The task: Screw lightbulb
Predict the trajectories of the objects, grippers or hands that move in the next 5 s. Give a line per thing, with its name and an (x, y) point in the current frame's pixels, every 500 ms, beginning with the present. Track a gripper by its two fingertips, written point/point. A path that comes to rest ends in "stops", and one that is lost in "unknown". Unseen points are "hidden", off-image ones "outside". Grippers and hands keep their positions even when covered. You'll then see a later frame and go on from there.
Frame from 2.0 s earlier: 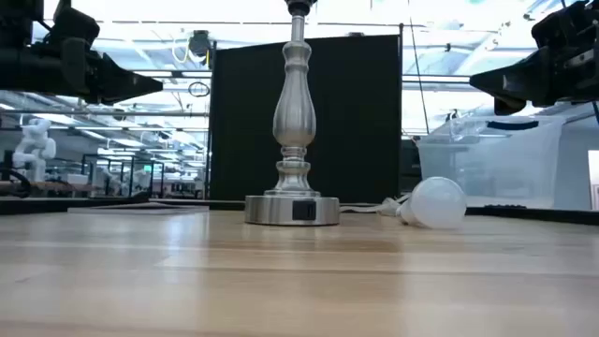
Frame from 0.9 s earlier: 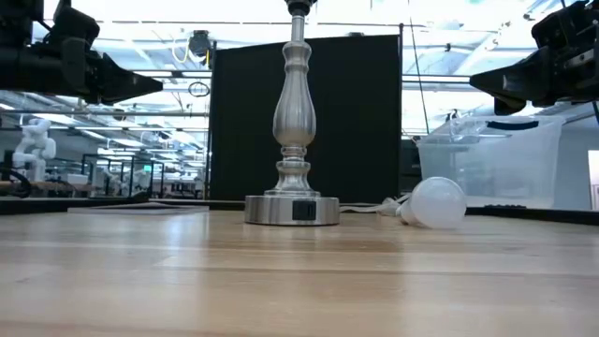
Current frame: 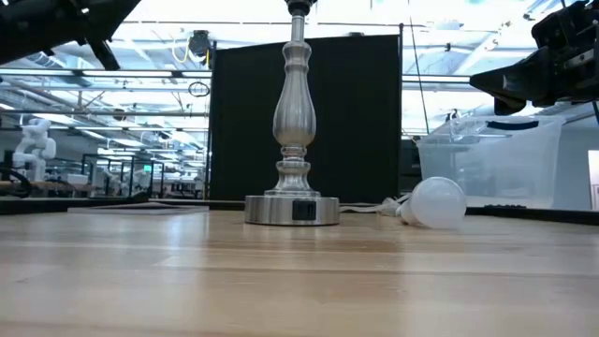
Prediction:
left gripper: (150, 0)/(155, 0) outside (278, 3)/(272, 4) (298, 51)/(286, 62) (305, 63)/(295, 72) (312, 75)/(304, 83) (318, 86)/(313, 93) (318, 87)/(312, 93) (317, 88)/(310, 94) stops
right gripper: (470, 80)/(469, 82) (470, 80)/(469, 82) (470, 80)/(469, 82) (470, 79)/(469, 82) (469, 71)/(468, 74) (467, 63)/(466, 66) (465, 55)/(464, 59) (447, 70)/(447, 78) (427, 106)/(429, 122) (420, 96)/(429, 118) (429, 135)/(447, 148)

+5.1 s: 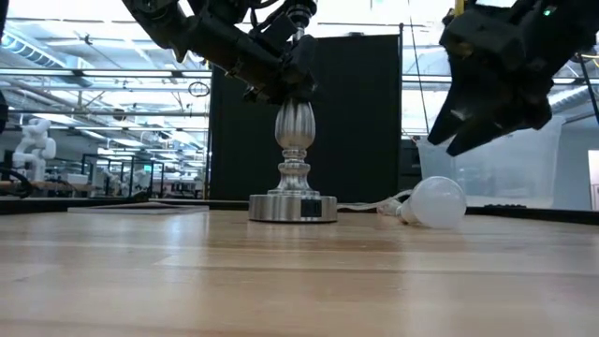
silver table lamp: (295, 126) (295, 126) (295, 126) (295, 126) (295, 126) (295, 126) (295, 126) (296, 126) (294, 125) (283, 119) (272, 112)
left gripper: (314, 92)/(308, 98) (314, 92)/(308, 98) (314, 92)/(308, 98) (314, 92)/(308, 98) (314, 92)/(308, 98) (314, 92)/(308, 98) (315, 91)/(309, 98) (316, 90)/(310, 97) (313, 92)/(308, 98) (294, 103)/(295, 104) (275, 113)/(282, 110)
right gripper: (431, 141)/(449, 154) (424, 159)/(446, 165) (419, 175)/(448, 178) (416, 215)/(448, 208) (413, 219)/(446, 210) (416, 214)/(447, 206) outside outside outside outside outside

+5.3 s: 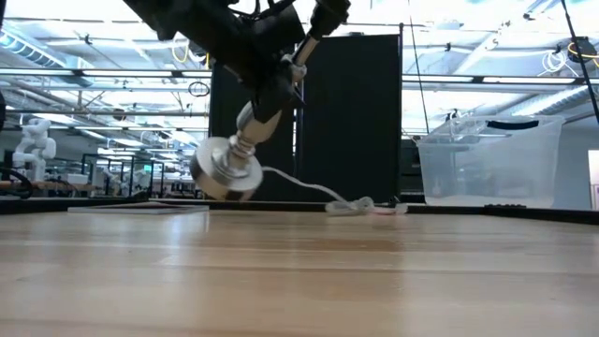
silver table lamp: (266, 109) (250, 101) (243, 97) (241, 95) (238, 92) (236, 89) (235, 86) (235, 82) (238, 72) (242, 68) (245, 60)
white light bulb: hidden (376, 0) (377, 0) (376, 7) (373, 14) (369, 16) (367, 16) (365, 12) (366, 4) (367, 3) (363, 0)
left gripper: (264, 120)/(274, 114) (249, 120)/(261, 114) (241, 120)/(254, 114) (239, 118)/(253, 112) (237, 115)/(251, 110) (236, 114)/(251, 110) (235, 113)/(250, 108) (235, 109)/(250, 104) (235, 102)/(251, 98) (237, 101)/(253, 97) (240, 92)/(256, 90)
right gripper: outside (384, 0)/(384, 0) (386, 0)/(388, 6) (384, 0)/(389, 17) (379, 3)/(386, 23) (373, 7)/(384, 23) (368, 8)/(380, 24) (362, 1)/(373, 28) (366, 0)/(372, 20) (368, 0)/(376, 14) (363, 0)/(369, 4)

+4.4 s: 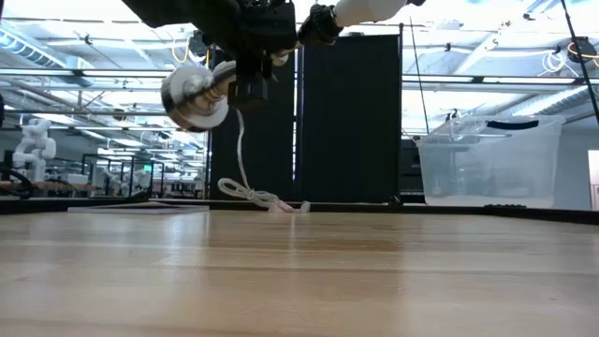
silver table lamp: (241, 69) (244, 61) (247, 59) (251, 57) (256, 59) (258, 83) (263, 96) (267, 99) (273, 105) (279, 115) (286, 114)
left gripper: (236, 103)/(252, 99) (240, 93)/(256, 90) (242, 91)/(258, 88) (247, 88)/(262, 84) (251, 88)/(265, 84) (257, 105)/(270, 100) (264, 113)/(277, 108) (268, 113)/(282, 107) (273, 112)/(287, 106) (278, 112)/(294, 104) (286, 102)/(303, 96)
right gripper: (370, 0)/(377, 17) (363, 0)/(369, 4) outside outside (358, 0)/(363, 5) (356, 0)/(362, 5) outside outside outside outside outside

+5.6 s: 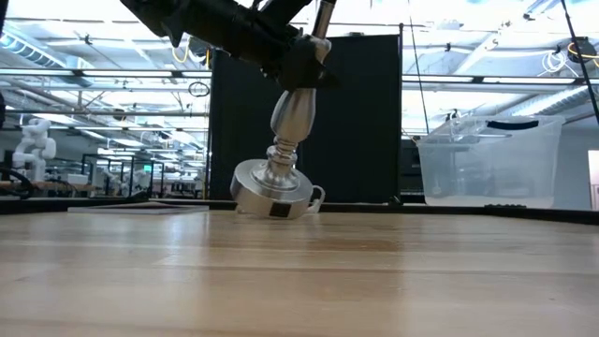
silver table lamp: (294, 110) (297, 108) (301, 108) (309, 108) (318, 109) (318, 109) (328, 110) (341, 111) stops
left gripper: (296, 88)/(313, 85) (306, 82)/(318, 81) (319, 75)/(325, 76) (342, 62)/(335, 69) (354, 50)/(343, 59) (354, 50)/(343, 59) (358, 48)/(349, 58) (364, 45)/(356, 56) (364, 45)/(356, 56) (362, 48)/(354, 61) (358, 43)/(350, 59)

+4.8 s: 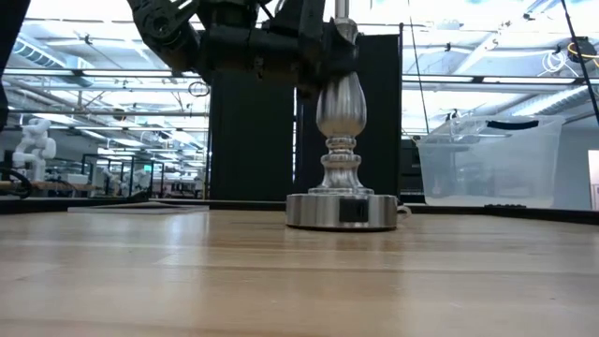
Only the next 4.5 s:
left gripper: (358, 53)/(351, 69) (358, 28)/(349, 44) (358, 2)/(346, 19) outside outside outside outside outside outside outside

